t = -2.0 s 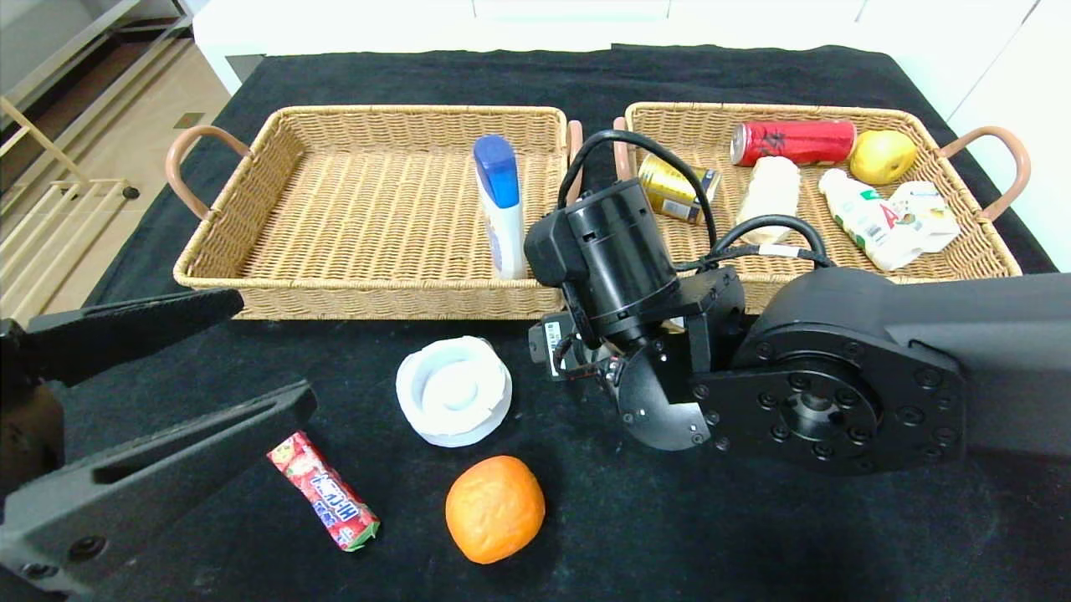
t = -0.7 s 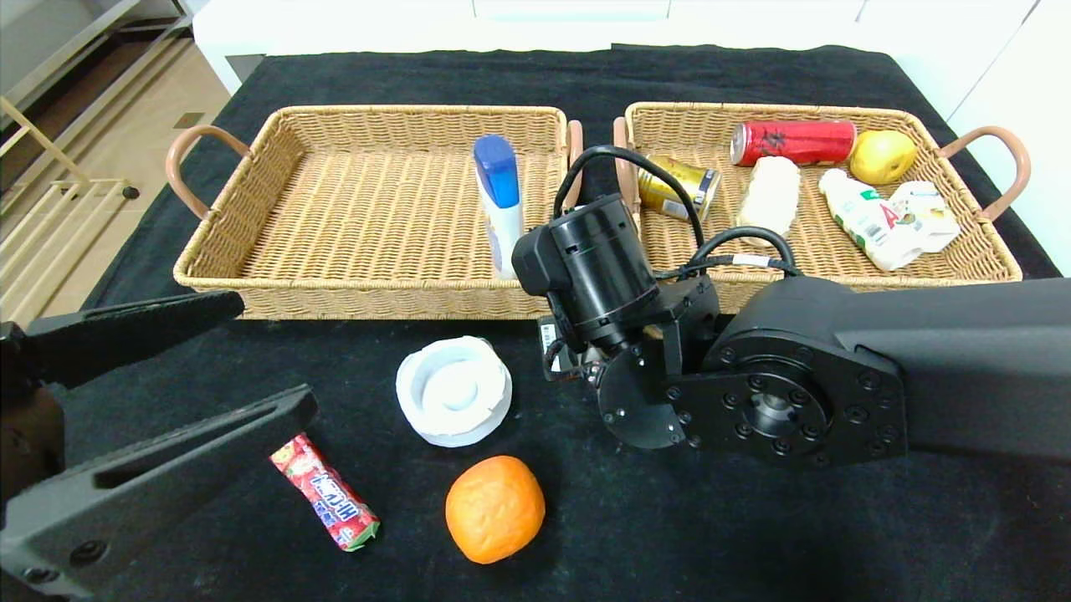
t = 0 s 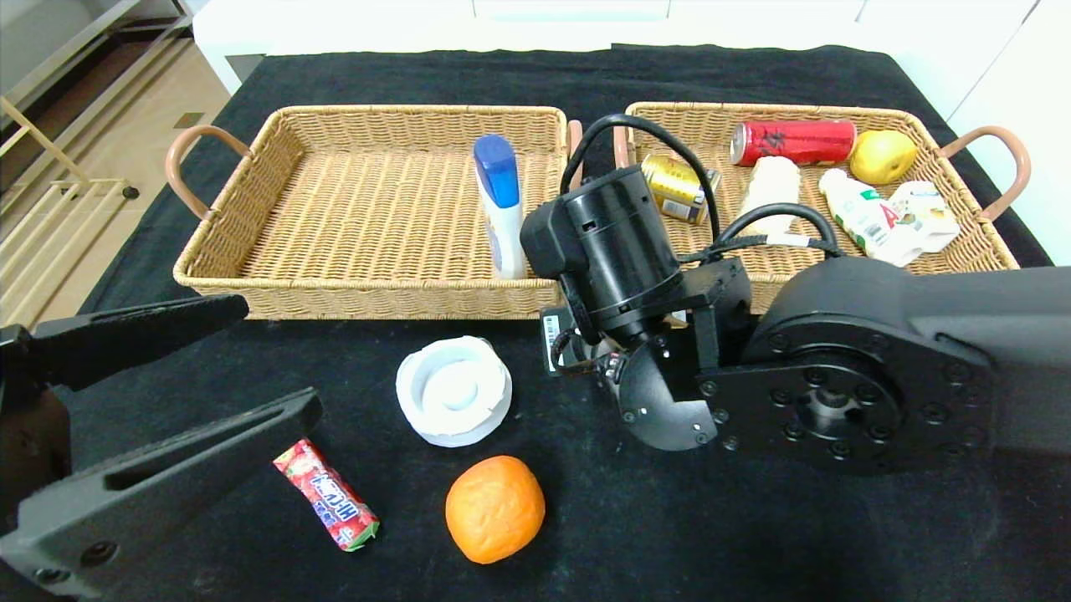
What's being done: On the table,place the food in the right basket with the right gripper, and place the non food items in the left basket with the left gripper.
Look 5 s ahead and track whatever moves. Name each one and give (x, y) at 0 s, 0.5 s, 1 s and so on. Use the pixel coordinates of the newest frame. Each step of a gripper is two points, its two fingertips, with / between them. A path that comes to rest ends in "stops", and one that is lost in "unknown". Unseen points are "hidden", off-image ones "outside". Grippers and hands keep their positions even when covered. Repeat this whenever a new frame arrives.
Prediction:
small blue-capped bottle: hidden (648, 285) (717, 235) (742, 209) (739, 201) (726, 205) (701, 234) (684, 233) stops
robot's right gripper: (571, 318)/(618, 313) (604, 300)/(658, 295) (680, 241)/(733, 242) (716, 204)/(768, 207) (716, 200)/(765, 203) (712, 190)/(758, 195) (701, 191)/(765, 199) (692, 191)/(774, 201) (668, 216)/(762, 223) (575, 295)/(688, 290) (486, 390)/(609, 365)

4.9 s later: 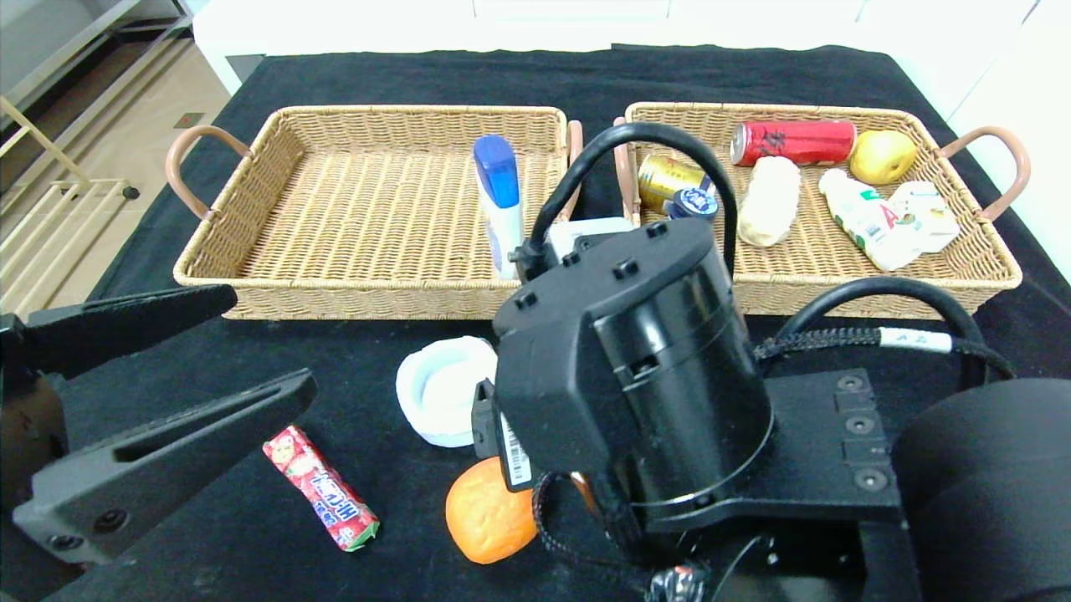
robot's left gripper: (237, 300)/(305, 390) (207, 284)/(273, 374) (188, 287)/(249, 382) (172, 279)/(230, 377) (174, 281)/(232, 379) (178, 283)/(237, 381) (179, 285)/(238, 383) (183, 287)/(243, 386) (189, 290)/(251, 389) stops
robot's right gripper: (494, 379)/(616, 357) (441, 471)/(568, 430) (437, 515)/(560, 464) (426, 527)/(547, 475) (435, 516)/(547, 470) (454, 509)/(537, 476) (458, 513)/(537, 482) (459, 512)/(537, 481) (451, 497)/(536, 467) (478, 444)/(565, 423) (543, 369)/(625, 361)

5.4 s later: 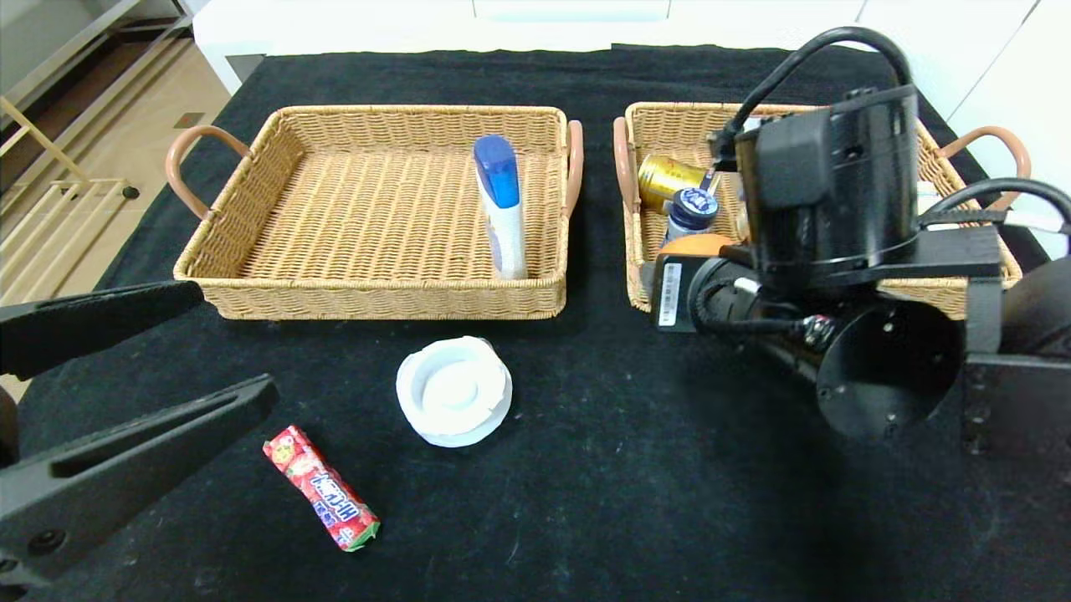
orange: (705, 281) (749, 235) (793, 189) (793, 196) hidden hidden hidden hidden (832, 241) stops
robot's left gripper: (198, 295)/(261, 393) (203, 299)/(266, 399) (206, 300)/(270, 398) (209, 302)/(273, 400) (209, 302)/(274, 400) (215, 305)/(281, 402) (221, 308)/(288, 404) (231, 326)/(300, 422) (248, 337)/(317, 432) (280, 350)/(363, 438) (299, 374)/(386, 450)
robot's right gripper: (637, 282)/(714, 285) (728, 207)/(805, 213) (749, 178)/(821, 187) (753, 185)/(826, 194) (744, 189)/(829, 200) (713, 200)/(807, 209) (655, 291)/(750, 263) (630, 434)/(707, 349) (669, 500)/(734, 392) (730, 484)/(784, 386) (745, 492)/(799, 394)

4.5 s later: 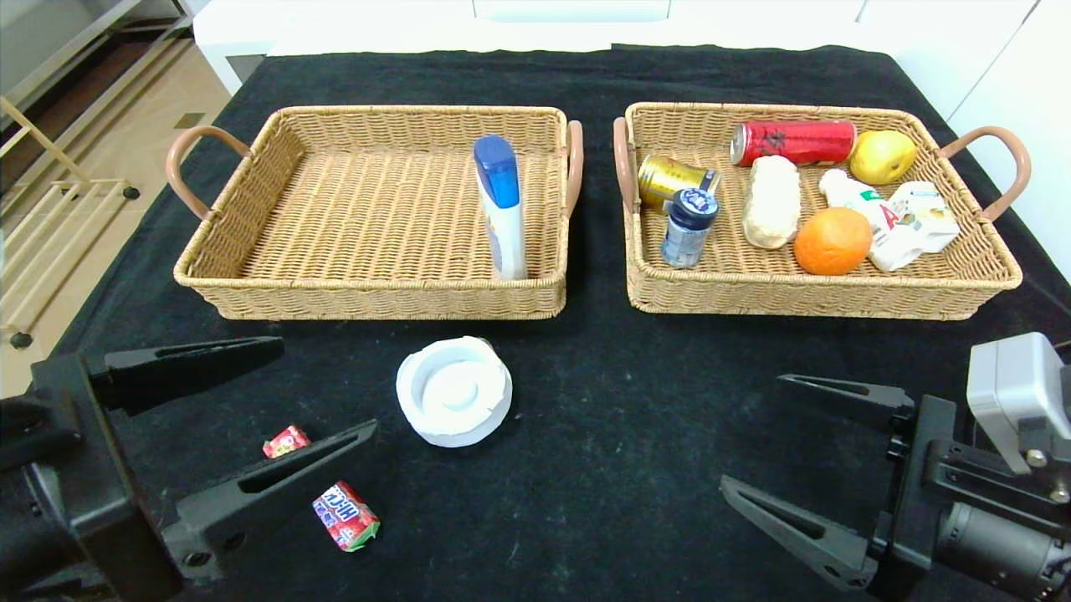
white round dish: (453, 391) (453, 391) (453, 391) (453, 391) (453, 391) (453, 391) (452, 392) (448, 394) (444, 396) (441, 398) (428, 391)
robot's left gripper: (278, 353)/(359, 441) (301, 372)/(387, 449) (320, 357)/(411, 414) (340, 359)/(433, 387) (340, 351)/(431, 370) (353, 359)/(441, 378) (363, 367)/(434, 382) (397, 383)/(402, 384) (396, 386)/(401, 387) (397, 386)/(403, 387) (384, 377)/(390, 379)
robot's right gripper: (727, 487)/(781, 388) (744, 491)/(798, 393) (769, 487)/(822, 381) (782, 476)/(836, 371) (783, 478)/(837, 373) (784, 480)/(838, 374) (785, 481)/(839, 374) (785, 481)/(839, 374) (785, 481)/(839, 374) (784, 483)/(837, 377) (780, 492)/(833, 383)

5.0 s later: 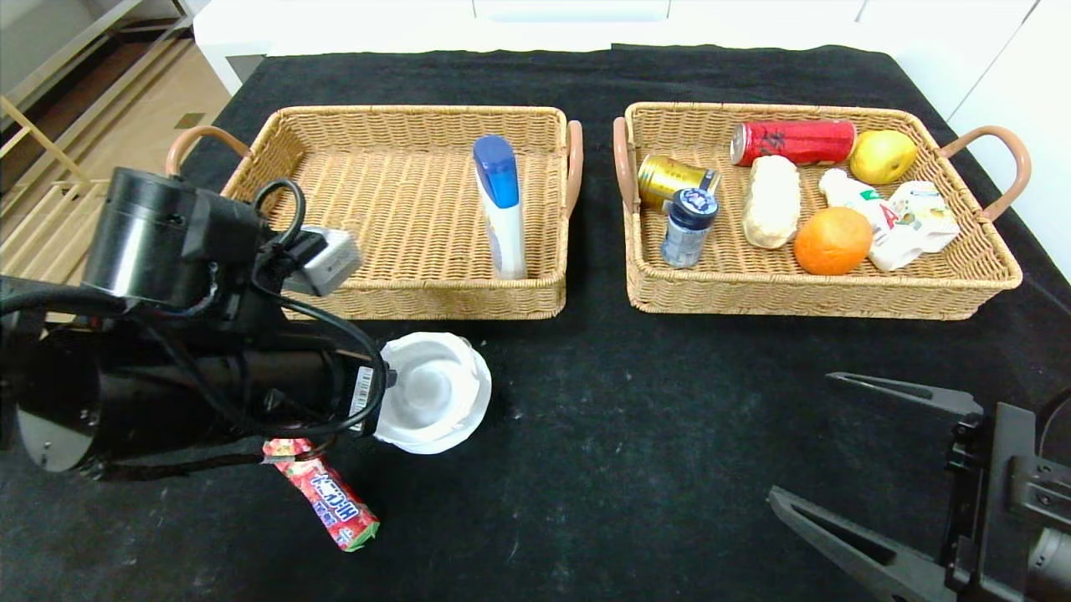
white round dish: (428, 391) (406, 372) (372, 254) (367, 213) (374, 190) (383, 195) (365, 234) (360, 251) stops
robot's left gripper: (384, 377)/(390, 379) (359, 366)/(365, 367) (325, 260)/(331, 261) (315, 205)/(321, 205) (325, 191)/(330, 190) (337, 199)/(342, 198) (320, 206)/(358, 199) (286, 209)/(354, 197) (208, 274)/(301, 254) (175, 372)/(280, 331) (213, 458)/(321, 424)
robot's right gripper: (780, 492)/(833, 383) (778, 497)/(831, 387) (778, 498)/(831, 388) (779, 499)/(832, 388) (783, 494)/(836, 383) (784, 493)/(837, 381) (784, 493)/(837, 382) (781, 497)/(834, 386) (774, 504)/(826, 394) (768, 514)/(819, 401) (765, 518)/(815, 405)

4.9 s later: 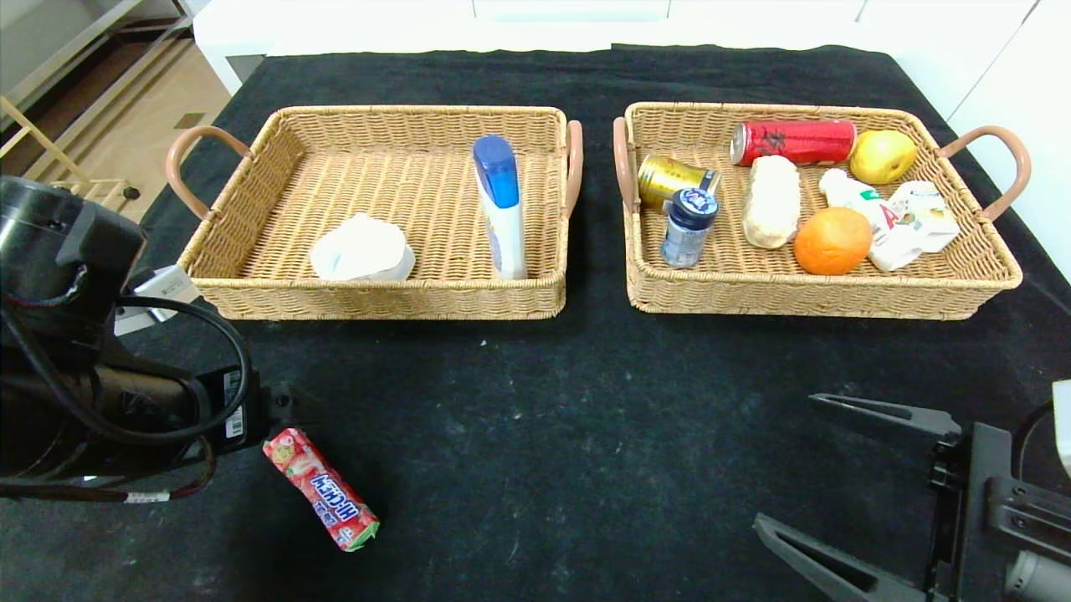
red Hi-Chew candy pack: (321, 488) (321, 488) (321, 488) (321, 488) (318, 491) (316, 493) (318, 500) (318, 459) (412, 430) (517, 418) (582, 421)
robot's left gripper: (206, 441)/(313, 404) (236, 484)/(343, 450) (251, 495)/(356, 464) (255, 501)/(360, 470) (294, 490)/(338, 477) (312, 489)/(329, 484) (310, 491)/(327, 486) (297, 459)/(315, 454) (387, 426)/(404, 423) (491, 404)/(509, 404) (564, 405)/(583, 407)

